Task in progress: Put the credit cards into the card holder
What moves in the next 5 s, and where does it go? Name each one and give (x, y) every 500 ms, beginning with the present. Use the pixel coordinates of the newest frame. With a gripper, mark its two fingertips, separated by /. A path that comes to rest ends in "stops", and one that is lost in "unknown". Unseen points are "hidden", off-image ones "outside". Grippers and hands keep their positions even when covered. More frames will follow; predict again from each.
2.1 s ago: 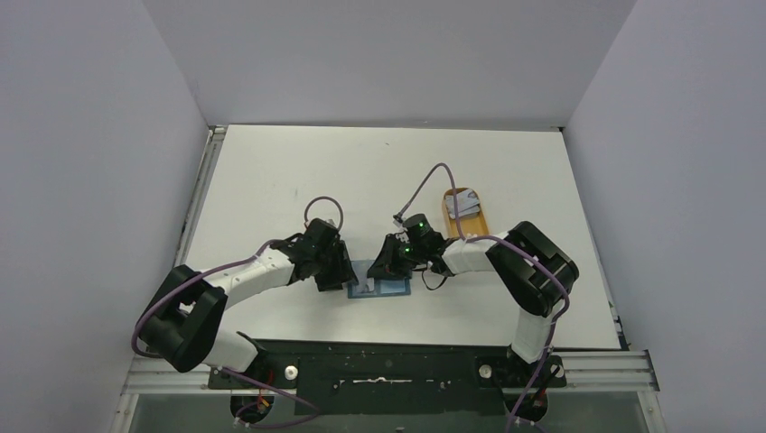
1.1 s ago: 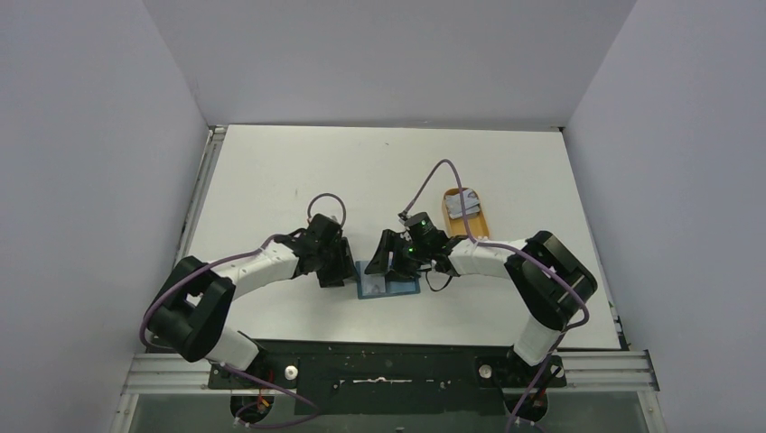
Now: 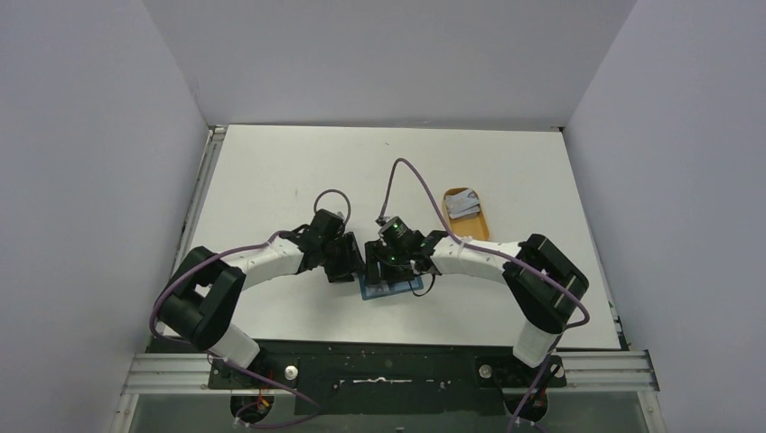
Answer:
robot's right gripper: (367, 283)/(388, 280) (377, 268)/(392, 267) (390, 262)/(394, 262) (390, 267)/(392, 267) (386, 267)/(389, 267) (385, 260)/(388, 259) (379, 262)/(385, 263) (376, 263)/(385, 264) stops

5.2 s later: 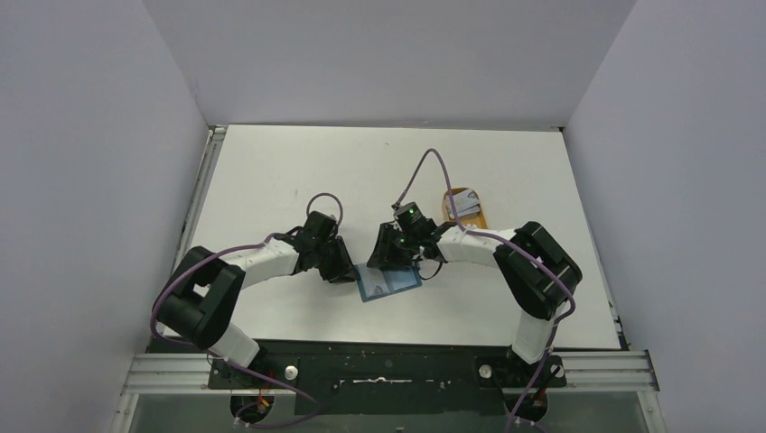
robot's left gripper: (353, 278)/(359, 276) (350, 279)/(356, 276) (326, 268)/(352, 258) (318, 271)/(345, 258) (318, 273)/(345, 260) stops
robot's right gripper: (368, 265)/(380, 268) (368, 262)/(381, 265) (429, 216)/(452, 223) (469, 206)/(484, 224) (461, 206)/(473, 226) (456, 204)/(465, 221) (455, 211)/(463, 226) (455, 206)/(464, 224) stops

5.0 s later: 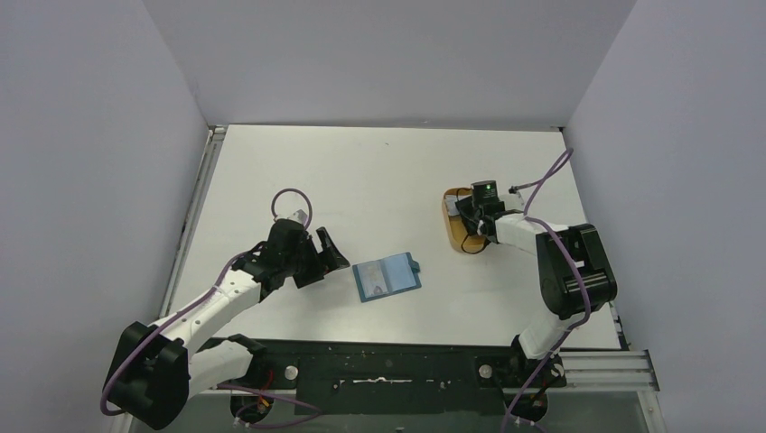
silver credit card: (461, 206) (461, 206) (462, 205) (467, 203) (475, 201) (465, 227) (443, 264) (438, 277) (432, 290) stops
robot's left gripper: (323, 275)/(348, 263) (324, 275)/(348, 263) (324, 275)/(348, 263) (324, 275)/(348, 263) (312, 266)/(340, 257) (324, 266)/(359, 270) (315, 280)/(350, 280) (334, 289)/(362, 285) (361, 275)/(379, 272) (351, 263)/(378, 261) (372, 256)/(405, 264)
robot's right gripper: (459, 206)/(465, 220) (459, 209)/(463, 219) (461, 212)/(463, 217) (464, 209)/(465, 211) (472, 184)/(474, 186) (468, 242)/(471, 242) (439, 269)/(442, 268) (436, 280)/(438, 280) (433, 294)/(436, 294) stops

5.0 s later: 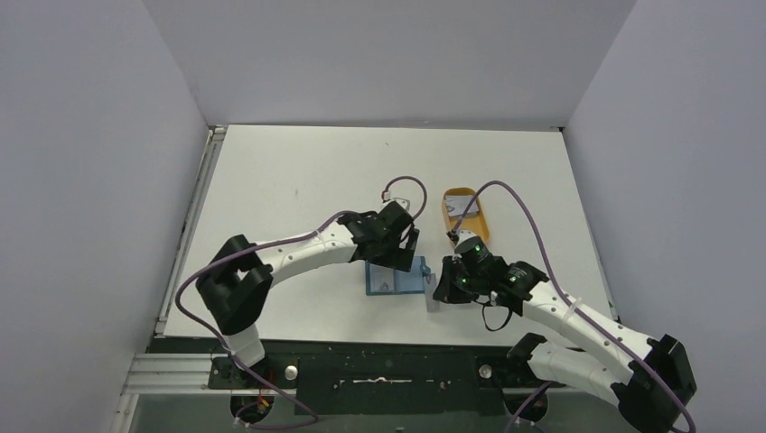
silver credit card: (433, 293) (439, 298) (438, 298) (429, 288) (424, 284) (417, 283) (409, 284) (398, 282) (400, 269) stops
robot's left gripper: (371, 256)/(405, 265) (373, 259)/(407, 270) (380, 265)/(399, 271) (381, 265)/(396, 270) (382, 266)/(395, 270) (372, 266)/(398, 273) (368, 259)/(399, 266) (352, 268)/(384, 269) (346, 270)/(373, 266) (337, 279)/(358, 273) (341, 280)/(359, 275)
robot's right gripper: (435, 297)/(437, 297) (441, 302)/(443, 302) (439, 302)/(441, 302) (429, 292)/(431, 292) (427, 287)/(430, 287) (418, 284)/(420, 284) (412, 287)/(414, 287) (397, 287)/(399, 287) (402, 272)/(404, 272) stops

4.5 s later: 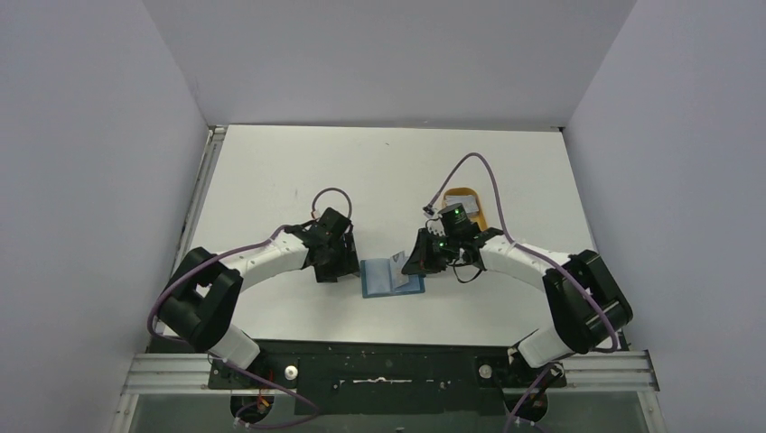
silver credit card: (400, 270) (398, 272) (397, 273) (395, 274) (391, 275) (389, 276) (383, 275) (385, 276) stops
robot's left gripper: (337, 279)/(358, 273) (341, 280)/(359, 275) (345, 279)/(361, 274) (346, 279)/(362, 274) (348, 278)/(363, 274) (350, 278)/(365, 273) stops
robot's right gripper: (403, 270)/(405, 271) (402, 272)/(404, 273) (399, 275)/(401, 275) (399, 273)/(401, 274) (395, 278)/(397, 278) (395, 278)/(397, 279) (388, 276)/(389, 277) (390, 278)/(392, 279) (394, 283)/(396, 283) (396, 286)/(398, 286) (390, 284)/(392, 285)

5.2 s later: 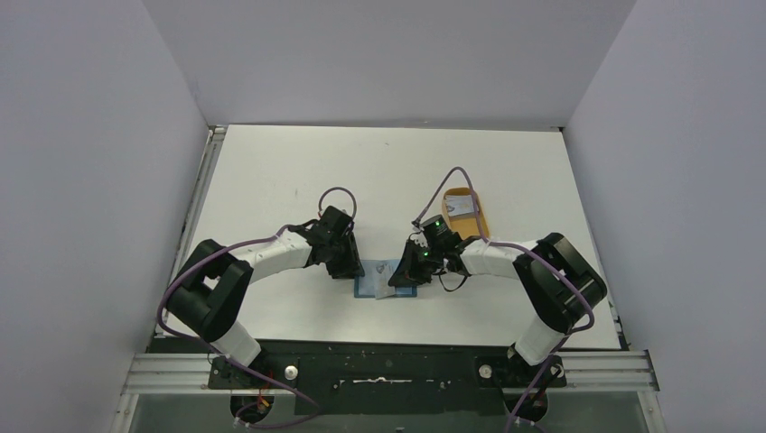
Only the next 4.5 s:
robot's left gripper: (354, 276)/(363, 273) (354, 276)/(363, 273) (351, 276)/(363, 272) (351, 276)/(361, 273) (351, 276)/(360, 273) (347, 281)/(359, 276) (338, 283)/(349, 278) (351, 280)/(355, 278) (353, 280)/(356, 278) (345, 279)/(353, 276)
robot's right gripper: (390, 283)/(392, 284) (389, 280)/(391, 281) (383, 280)/(385, 281) (384, 279)/(386, 280) (381, 280)/(383, 281) (377, 279)/(382, 281) (372, 278)/(384, 282) (370, 280)/(383, 282) (366, 284)/(381, 284) (368, 275)/(395, 273)

